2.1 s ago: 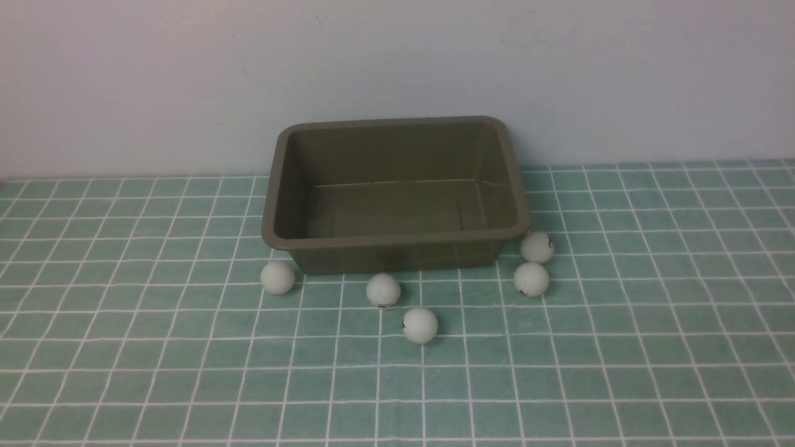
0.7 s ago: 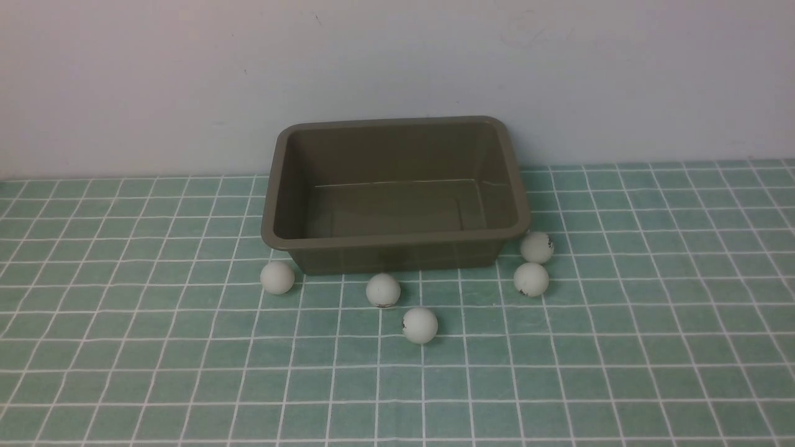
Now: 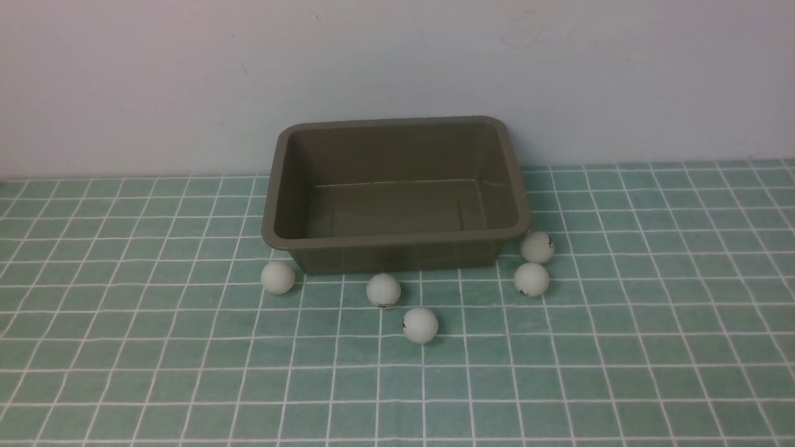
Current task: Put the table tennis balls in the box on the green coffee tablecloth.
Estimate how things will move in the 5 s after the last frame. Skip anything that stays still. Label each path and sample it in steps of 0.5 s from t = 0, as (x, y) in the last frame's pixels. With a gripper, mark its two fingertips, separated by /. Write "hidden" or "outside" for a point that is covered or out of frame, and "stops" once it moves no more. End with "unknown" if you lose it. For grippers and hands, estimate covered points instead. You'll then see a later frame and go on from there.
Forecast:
robot's left gripper: outside (98, 236)/(134, 242) (90, 147)/(127, 153) (226, 223)/(251, 242) (166, 167)/(197, 179) outside outside outside (61, 284)/(91, 295) (135, 249)/(166, 267) (147, 247)/(189, 266)
robot's right gripper: outside outside (739, 320)/(775, 295) (722, 295)/(757, 270) (722, 295)/(757, 269) (722, 295)/(757, 269) (720, 298)/(755, 273) (715, 295)/(750, 271) (710, 284)/(744, 260) (663, 262)/(694, 241) (605, 219)/(635, 206)

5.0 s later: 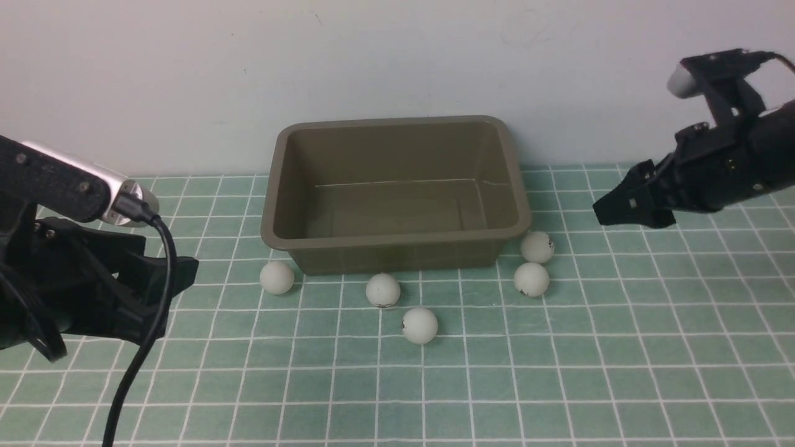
white table tennis ball: (537, 247) (537, 247) (537, 247) hidden hidden (461, 180) (468, 202) (467, 203) (468, 197) (468, 207) (468, 214)
robot's right gripper: (602, 216)/(632, 203) (555, 233)/(577, 213) (531, 240)/(553, 223) (522, 257)/(543, 243) (538, 228)/(558, 215) (457, 168)/(474, 158) (460, 188)/(484, 168) (559, 157)/(584, 141) (578, 181)/(607, 168) (535, 299)/(559, 284) (522, 292)/(547, 264)

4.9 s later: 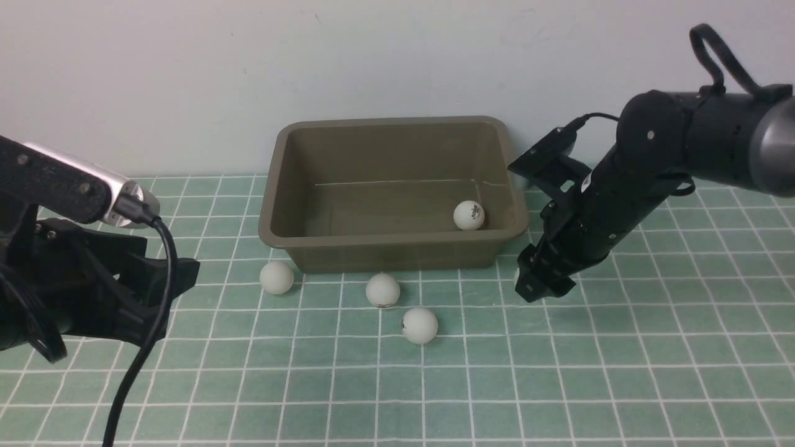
white table tennis ball: hidden (532, 279) (532, 279) (534, 261) (537, 231) (540, 201) (526, 202) (499, 223) (478, 241) hidden hidden
robot's left gripper: (148, 248)/(190, 267) (148, 248)/(190, 267) (148, 248)/(190, 267) (148, 248)/(190, 268) (148, 248)/(190, 268) (149, 249)/(190, 268) (149, 249)/(190, 268) (152, 254)/(193, 274) (153, 254)/(194, 274) (153, 254)/(194, 275) (184, 288)/(220, 298)
robot's right gripper: (522, 298)/(546, 269) (515, 269)/(541, 241) (506, 282)/(532, 257) (507, 289)/(533, 264) (519, 295)/(538, 275) (601, 210)/(627, 196) (466, 203)/(486, 185) (456, 194)/(476, 177) (465, 159)/(499, 130) (583, 70)/(621, 47) (591, 142)/(623, 123)

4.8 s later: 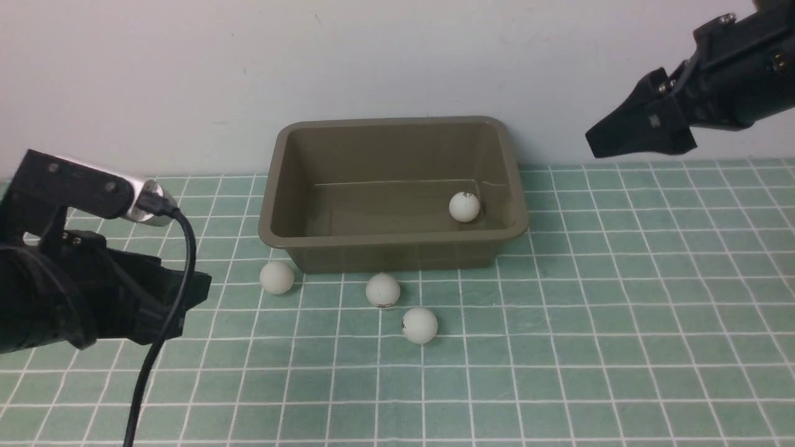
white table tennis ball: (277, 277) (277, 277) (277, 277) (277, 277) (277, 277) hidden hidden hidden hidden (291, 192) (316, 194)
robot's left gripper: (162, 267)/(201, 282) (202, 269)/(233, 283) (228, 228)/(255, 253) (260, 242)/(283, 267) (264, 240)/(288, 263) (261, 249)/(286, 270) (253, 250)/(272, 266) (224, 239)/(246, 252) (230, 180)/(255, 194) (287, 176)/(306, 196) (272, 146)/(301, 166)

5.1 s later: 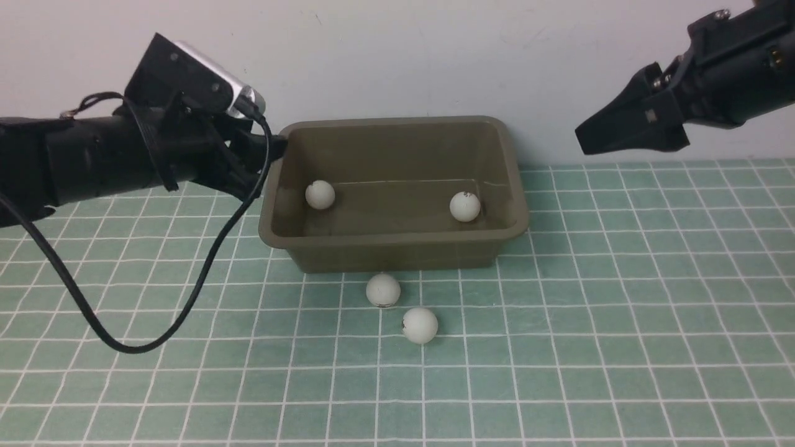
white table tennis ball: (420, 325) (420, 325) (420, 325) (420, 325) (420, 325) hidden hidden hidden (472, 145) (470, 148) (436, 166)
robot's left gripper: (259, 123)/(286, 143) (238, 166)/(258, 181) (229, 218)/(263, 243) stops
robot's right gripper: (583, 140)/(614, 122) (524, 179)/(552, 151) (504, 211)/(531, 186) (430, 289)/(456, 260) (410, 322)/(436, 293) (400, 328)/(426, 301) (403, 341)/(425, 319) (418, 309)/(432, 283) (439, 175)/(457, 148) (456, 164)/(477, 144) (449, 164)/(473, 144)

